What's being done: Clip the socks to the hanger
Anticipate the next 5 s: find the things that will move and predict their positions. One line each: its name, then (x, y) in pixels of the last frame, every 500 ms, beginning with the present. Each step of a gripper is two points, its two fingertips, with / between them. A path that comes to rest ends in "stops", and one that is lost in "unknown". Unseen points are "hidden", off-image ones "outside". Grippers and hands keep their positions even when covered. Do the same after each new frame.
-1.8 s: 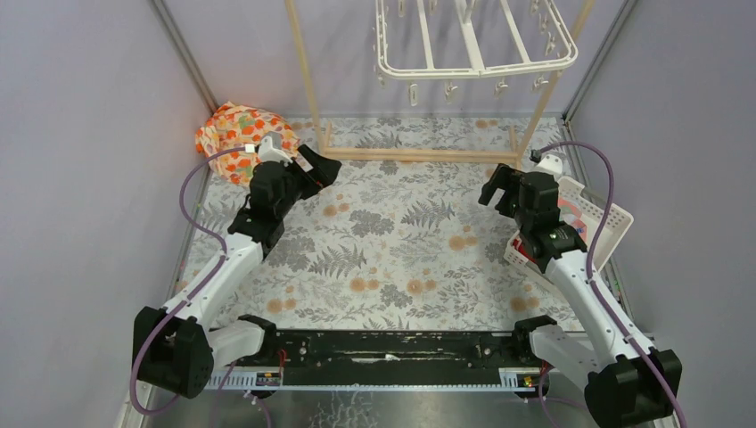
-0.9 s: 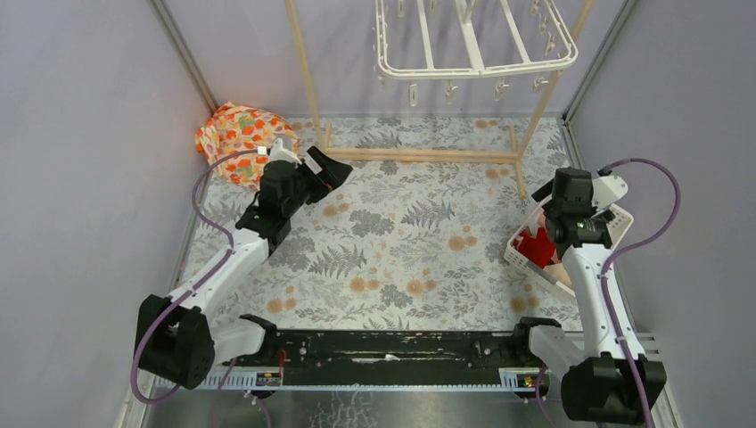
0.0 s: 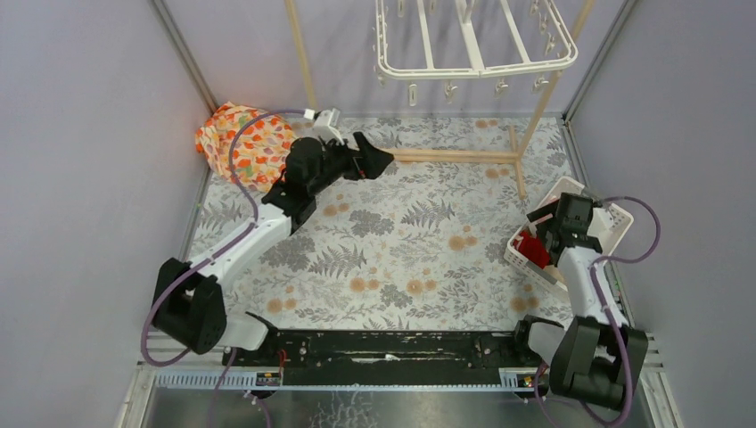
left gripper: (393, 156)/(376, 177) (390, 119)/(396, 145) (389, 94)/(402, 123) (391, 79)/(404, 109) (395, 74)/(409, 103) (400, 73)/(412, 103) (417, 75)/(421, 108) (411, 74)/(422, 103) (403, 68)/(418, 95) (401, 66)/(412, 91) (406, 58)/(412, 88)
right gripper: (528, 218)/(542, 240) (494, 171)/(509, 196) (479, 154)/(496, 181) (478, 155)/(496, 184) (478, 155)/(496, 184) (477, 157)/(496, 187) stops

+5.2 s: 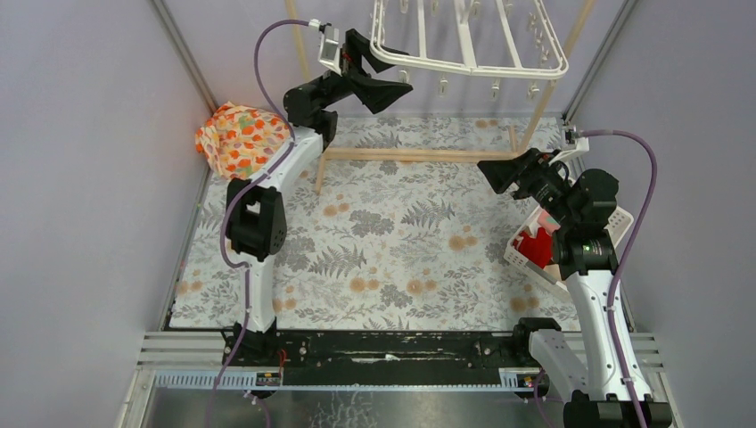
left gripper: (409, 54)/(413, 87) (403, 64)/(413, 86) (402, 70)/(413, 91) (410, 71)/(413, 94) (412, 72)/(413, 95) (407, 75)/(412, 98) (401, 80)/(411, 101) (407, 80)/(414, 104) (409, 74)/(417, 100) (412, 71)/(418, 98) (415, 70)/(417, 95)
right gripper: (477, 163)/(496, 193) (478, 162)/(496, 192) (501, 83)/(507, 105) (479, 60)/(481, 81) (473, 49)/(475, 72) (482, 54)/(485, 72) (480, 63)/(483, 74) stops

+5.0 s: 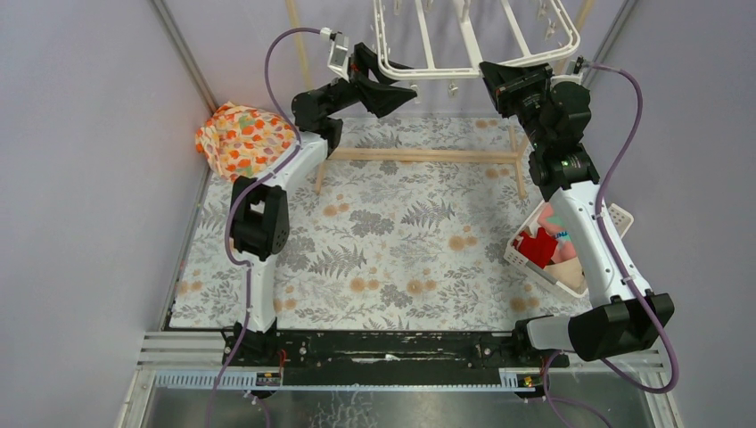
left gripper: (415, 70)/(417, 95) (414, 73)/(418, 93) (413, 80)/(418, 89) (415, 83)/(419, 89) (412, 80)/(416, 86) (403, 76)/(408, 82) (390, 70)/(394, 77) (392, 76)/(396, 83) (396, 83)/(400, 89) (403, 87)/(407, 93) (404, 87)/(407, 93)
right gripper: (480, 64)/(483, 74) (480, 64)/(483, 74) (480, 64)/(483, 75) (480, 65)/(482, 76) (476, 60)/(479, 80) (486, 97)/(496, 121) (512, 175)/(528, 193) (519, 199)/(534, 220) (538, 222)/(550, 251) (544, 227)/(554, 253) (546, 228)/(554, 248)

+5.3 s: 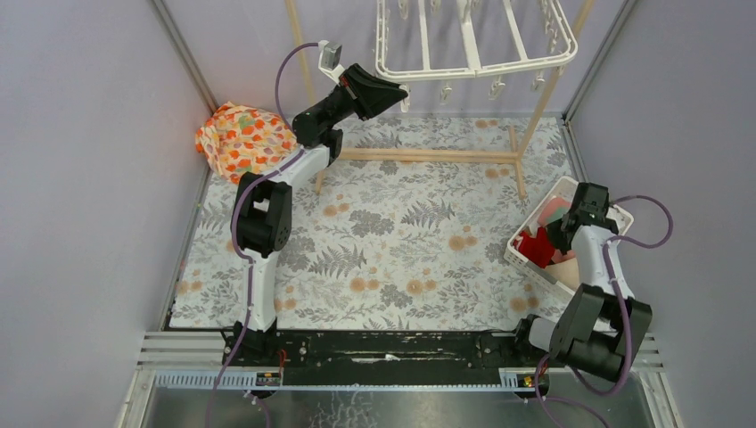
red sock: (535, 247) (535, 247) (536, 246) (547, 236) (555, 217) (538, 209) (529, 216) (526, 224) (521, 232) stops
right gripper: (547, 229)/(554, 245) (542, 231)/(548, 244) (542, 232)/(547, 243) (557, 224)/(560, 231) (567, 209)/(569, 214) (553, 205)/(556, 209) (546, 211)/(548, 216) (544, 218)/(546, 223) (540, 223)/(544, 235) (535, 214)/(547, 246) (530, 216)/(541, 250)

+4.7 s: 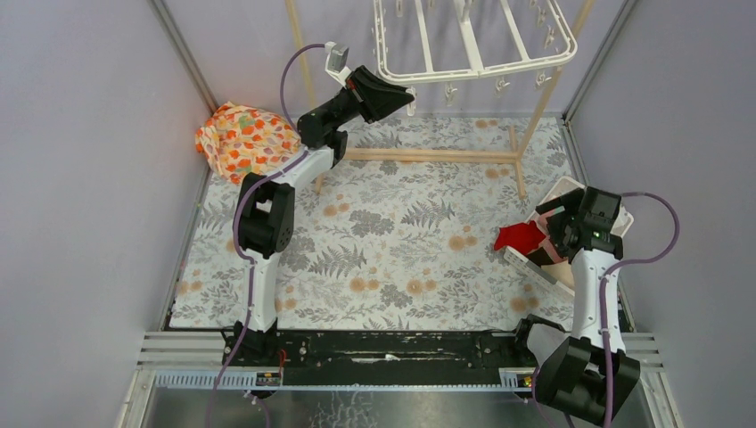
right gripper: (536, 209)/(549, 242) (525, 221)/(534, 256) (521, 230)/(526, 246) (528, 227)/(531, 236) (536, 229)/(539, 236) (529, 229)/(537, 254) (523, 228)/(534, 257) (528, 230)/(533, 244) (524, 222)/(535, 246) (524, 208)/(536, 235) (526, 201)/(534, 221)

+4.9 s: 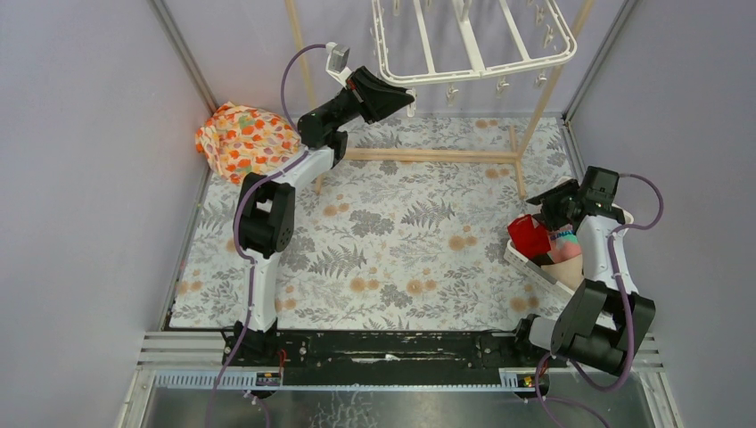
red sock: (528, 236) (528, 236) (527, 238) (528, 233) (528, 220) (525, 175) (478, 148) (433, 135) (413, 140) (424, 137) (427, 137)
right gripper: (527, 201)/(535, 220) (519, 205)/(528, 230) (519, 214)/(524, 231) (524, 213)/(527, 221) (532, 199)/(533, 203) (532, 153)/(533, 157) (485, 121)/(486, 126) (435, 108)/(436, 112) (414, 115)/(415, 119) (424, 109)/(426, 114) (427, 108)/(428, 113)

